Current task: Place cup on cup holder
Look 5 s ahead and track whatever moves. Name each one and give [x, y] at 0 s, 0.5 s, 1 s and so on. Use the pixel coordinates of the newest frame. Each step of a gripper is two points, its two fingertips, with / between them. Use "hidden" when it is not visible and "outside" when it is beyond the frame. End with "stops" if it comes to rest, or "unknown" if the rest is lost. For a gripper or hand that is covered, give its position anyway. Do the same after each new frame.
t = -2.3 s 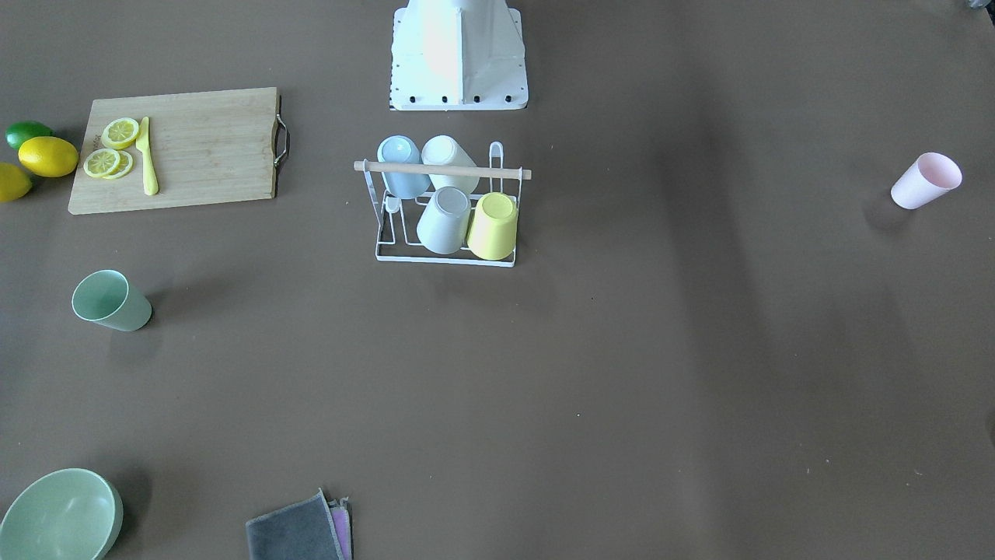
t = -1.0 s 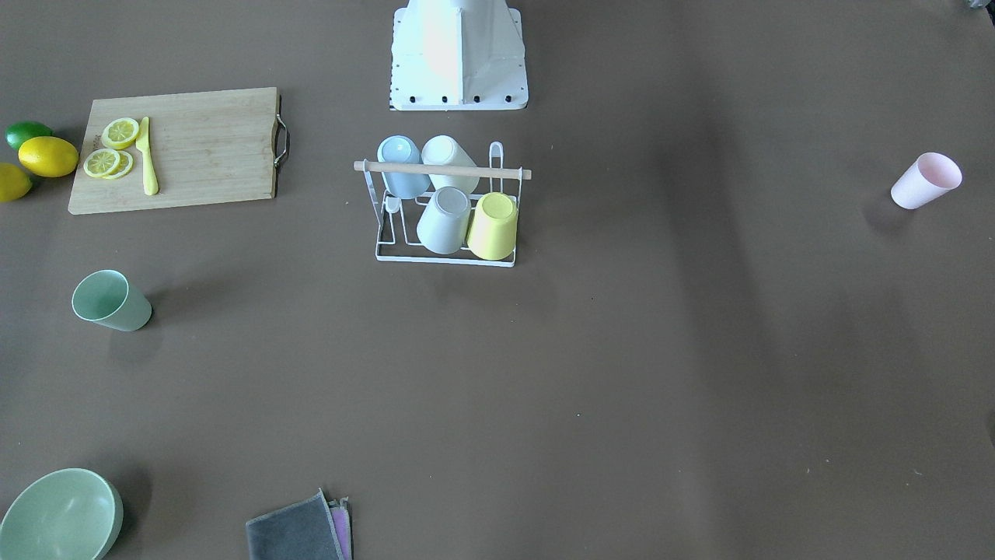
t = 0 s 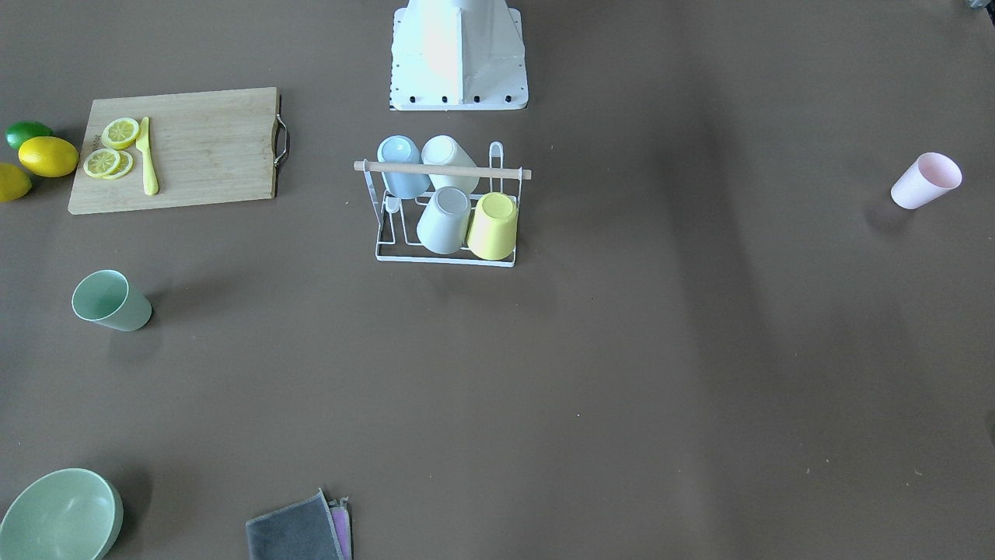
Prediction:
robot's left gripper: outside outside outside outside/[930, 206] [970, 219]/[907, 201] [965, 221]/[908, 197] [931, 205]/[889, 173] [918, 191]/[893, 152] [930, 187]/[908, 147] [927, 191]/[909, 150] [932, 196]/[915, 156]

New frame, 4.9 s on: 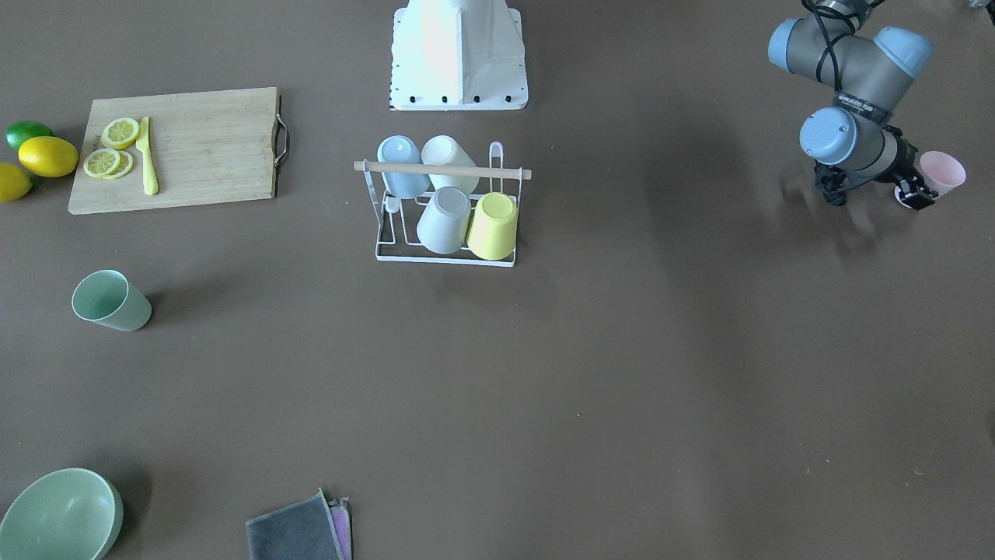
pink cup: [930, 179] [931, 177] [931, 177] [933, 176] [936, 175] [939, 174] [941, 174] [942, 173] [943, 173] [943, 174] [952, 179]
robot's left gripper: [932, 195]/[914, 154] [935, 197]/[918, 156] [938, 198]/[920, 158] [940, 198]/[922, 158] [947, 196]/[929, 156] [948, 195]/[930, 156] [948, 196]/[930, 157] [948, 197]/[930, 157] [948, 199]/[931, 162] [945, 199]/[933, 169] [955, 205]/[943, 174]
robot's right gripper: outside [18, 231]/outside [38, 218]/outside [67, 217]/outside [119, 218]/[47, 252] [153, 246]/[93, 287] [169, 275]/[118, 322] [175, 295]/[134, 347] [172, 295]/[139, 350] [165, 281]/[135, 336] [158, 279]/[130, 334]

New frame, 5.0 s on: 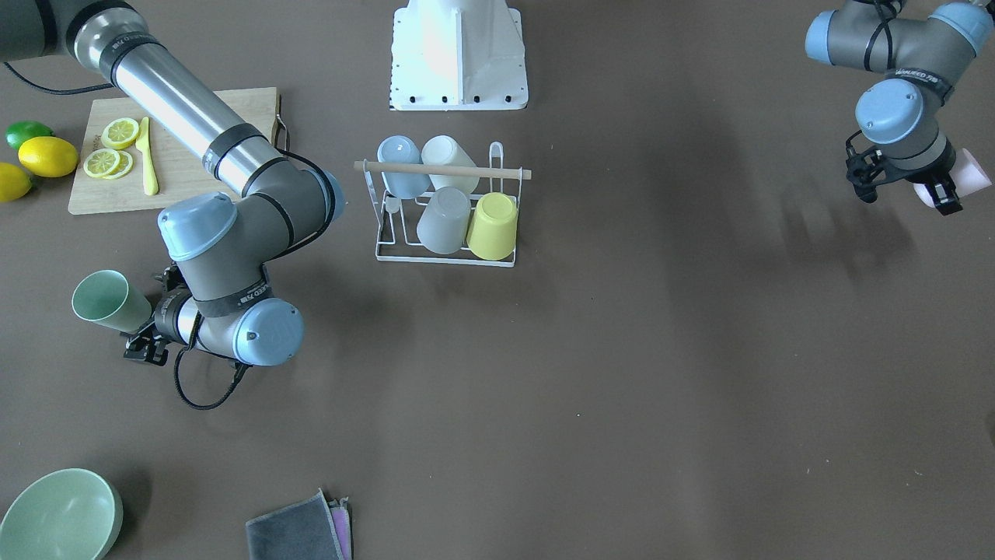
pink cup: [953, 179] [954, 186] [962, 206] [969, 219] [972, 228] [959, 230] [888, 178] [817, 126] [721, 91] [584, 86] [552, 94]
mint green cup: [112, 300] [112, 300] [112, 300] [112, 300] [112, 300] [111, 300] [104, 296] [98, 293] [112, 302] [160, 330] [179, 317]
robot's left gripper: [954, 206]/[942, 175] [955, 213]/[937, 184] [978, 232]/[944, 206] [978, 242]/[932, 220] [986, 260]/[935, 238] [975, 267]/[919, 245] [932, 232]/[876, 206] [855, 167]/[808, 136] [712, 105]/[686, 67] [569, 104]/[555, 67] [490, 136]/[482, 102]
robot's right gripper: [158, 279]/[130, 333] [157, 277]/[129, 330] [147, 275]/[118, 328] [137, 276]/[109, 329] [128, 274]/[100, 328] [126, 272]/[98, 326] [121, 275]/[97, 322] [101, 273]/[81, 315] [114, 280]/[93, 322] [151, 298]/[123, 340] [190, 275]/[154, 314]

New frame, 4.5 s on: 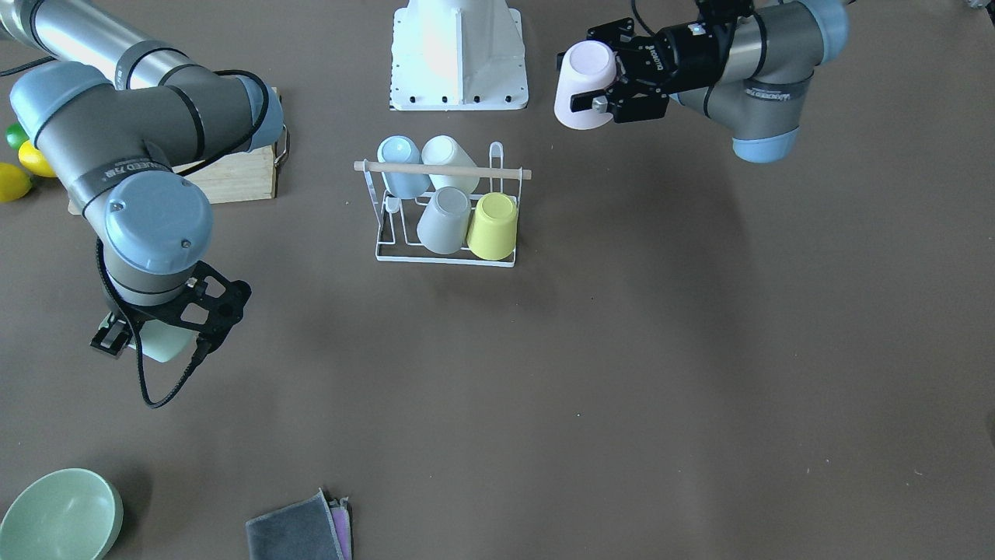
pink cup: [585, 86] [552, 94] [520, 102] [488, 110] [487, 114] [486, 119] [487, 134] [494, 164] stops
mint green cup: [160, 330] [179, 317] [197, 304] [216, 291] [239, 286] [282, 267] [343, 233] [361, 220] [379, 209] [393, 200] [403, 193]
robot's left gripper: [570, 103]/[556, 66] [491, 136]/[483, 102] [471, 127]/[468, 95] [471, 123]/[468, 93] [470, 128]/[467, 97] [470, 133]/[466, 103] [469, 140]/[465, 109] [475, 146]/[470, 105] [477, 146]/[472, 105] [511, 167]/[497, 124] [615, 225]/[582, 182]
robot's right gripper: [151, 298]/[122, 340] [190, 275]/[153, 314] [216, 278]/[176, 316] [237, 269]/[197, 310] [250, 263]/[212, 307] [308, 251]/[277, 296] [355, 209]/[335, 254] [367, 205]/[353, 249] [388, 193]/[378, 235] [406, 181]/[399, 221] [407, 180]/[402, 219]

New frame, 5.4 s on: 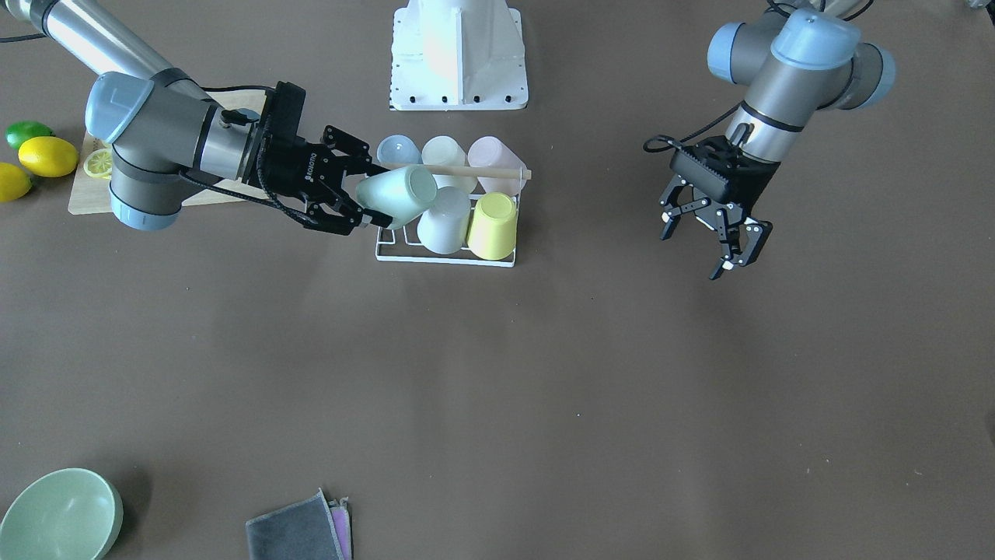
mint green cup: [396, 196] [391, 195] [386, 195] [383, 198] [387, 212] [390, 224] stops
robot's left gripper: [706, 275]/[662, 238] [861, 280]/[798, 257] [931, 236]/[867, 224] outside outside outside outside outside outside outside outside
robot's right gripper: [400, 182]/[394, 221] [397, 181]/[392, 220] [389, 181]/[384, 220] [388, 180]/[382, 222] [380, 173]/[372, 227] [344, 180]/[336, 235] [221, 207]/[201, 267] [87, 226]/[46, 284] outside outside outside

